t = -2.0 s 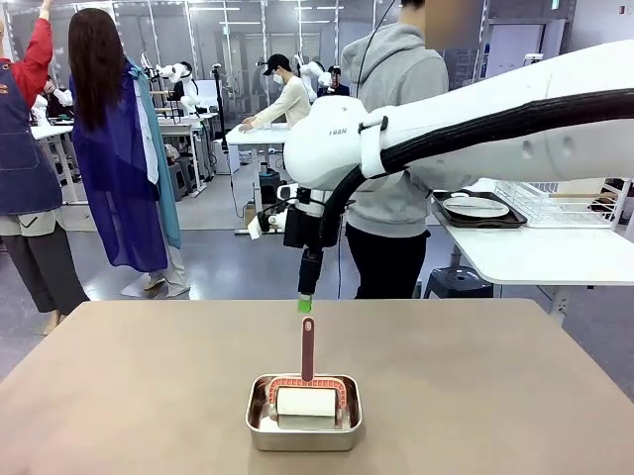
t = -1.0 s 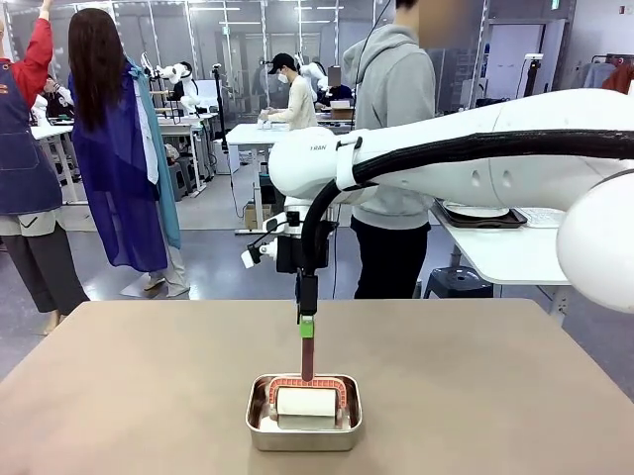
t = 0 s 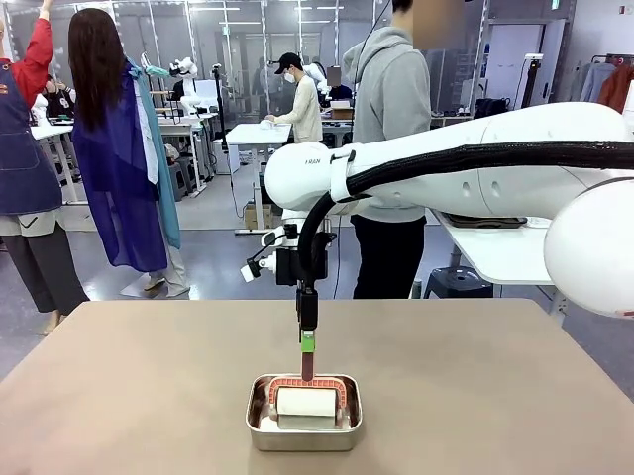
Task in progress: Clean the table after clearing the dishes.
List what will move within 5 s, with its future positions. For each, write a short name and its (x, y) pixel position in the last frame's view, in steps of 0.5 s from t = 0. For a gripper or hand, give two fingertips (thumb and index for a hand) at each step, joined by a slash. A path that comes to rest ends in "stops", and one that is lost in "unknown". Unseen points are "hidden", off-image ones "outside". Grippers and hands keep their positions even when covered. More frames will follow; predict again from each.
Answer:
pink lint roller: (307, 382) (307, 383) (321, 356) (390, 334) (393, 340) (397, 346) (397, 353) (394, 366) (426, 376) (487, 380) (534, 363)
dark dishcloth: hidden hidden hidden hidden hidden hidden (470, 175) (468, 166) (471, 158) stops
hand on the left: outside outside outside (515, 160)/(519, 166) (498, 162)/(502, 168) (481, 163)/(485, 169) (466, 164)/(470, 170) (461, 160)/(465, 165) (463, 153)/(468, 158) stops
robot's right gripper: (306, 348)/(307, 351) (308, 350)/(309, 353) (322, 319)/(321, 322) (408, 302)/(402, 300) (449, 327)/(443, 322) (444, 327)/(438, 322) (420, 339)/(414, 333) (415, 360)/(408, 354) (452, 367)/(446, 360) (516, 369)/(508, 362) (567, 359)/(557, 354)

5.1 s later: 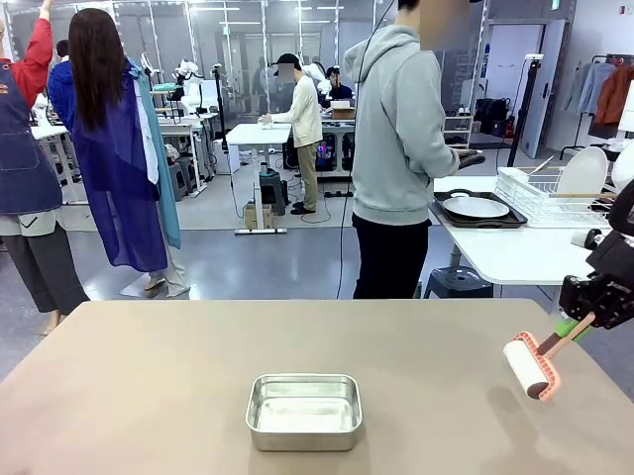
pink lint roller: (543, 358) (548, 328) (550, 320) (552, 328) (552, 330) (488, 275) (384, 287) (312, 315) (299, 337) (296, 357) (299, 376)
white plate: (475, 206) (475, 206) (475, 206) (475, 206) (475, 206) (473, 206) hidden hidden (487, 180) hidden hidden
hand on the left: (462, 152)/(467, 156) (479, 150)/(484, 154) (498, 154)/(501, 159) (517, 162)/(519, 169) (497, 197)/(503, 204) (487, 205)/(492, 213) (483, 200)/(489, 207) (481, 192)/(487, 198) (481, 178)/(485, 185) outside outside
robot's right gripper: (570, 347)/(560, 342) (574, 297)/(564, 295) (580, 310)/(569, 307) (578, 307)/(567, 304) (578, 307)/(567, 304) (514, 250)/(506, 251) (375, 229)/(371, 233) (307, 297)/(304, 303) (303, 304)/(301, 309) (287, 341)/(285, 346) (297, 345)/(296, 350)

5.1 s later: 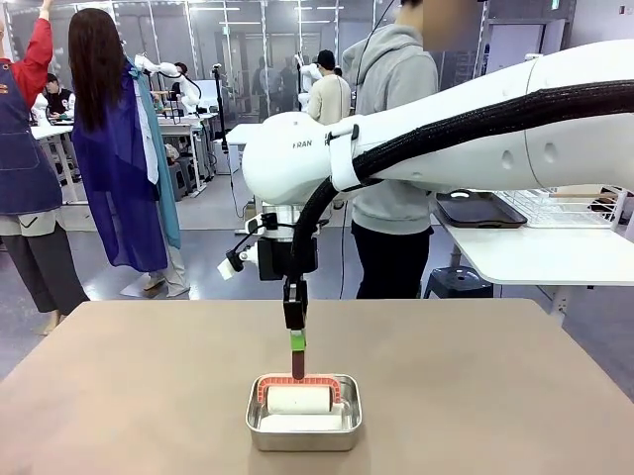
hand on the left: outside outside outside outside outside outside (402, 244)/(396, 253) (419, 231)/(413, 238) (417, 237)/(410, 245) (410, 231)/(404, 237) (361, 239)/(355, 246)
hand on the right: outside outside outside outside outside outside outside (443, 184)/(452, 184) (440, 183)/(449, 183) (443, 184)/(452, 183) (416, 210)/(424, 211)
robot's right gripper: (299, 345)/(298, 349) (305, 344)/(304, 348) (308, 338)/(305, 351) (311, 324)/(308, 342) (312, 313)/(310, 333) (312, 316)/(309, 336) (311, 315)/(308, 335) (341, 292)/(326, 300) (435, 285)/(415, 263) (435, 289)/(421, 258) (449, 289)/(436, 258)

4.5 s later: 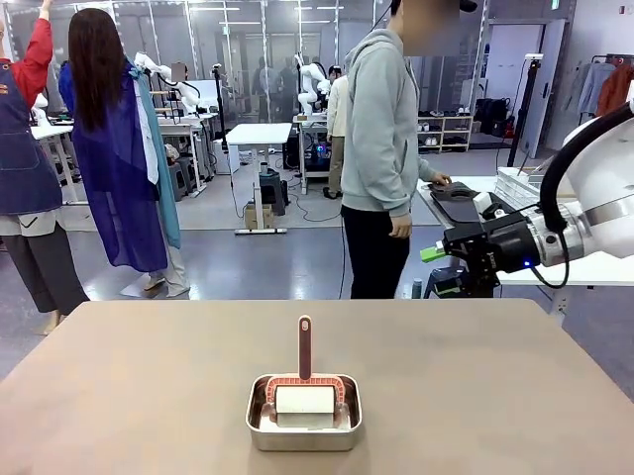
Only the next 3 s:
hand on the left: (410, 231)/(404, 237) (361, 239)/(355, 246) (311, 248)/(306, 255) (262, 257)/(258, 264) (274, 271)/(270, 278) (259, 274)/(256, 282) (263, 280)/(260, 288)
hand on the right: (443, 184)/(452, 183) (416, 210)/(424, 211) (390, 236)/(396, 240) (364, 261)/(369, 268) (366, 278)/(369, 285) (376, 277)/(379, 284) (356, 280)/(360, 287)
robot's right gripper: (435, 289)/(421, 258) (449, 289)/(436, 258) (584, 305)/(584, 264) outside outside stops

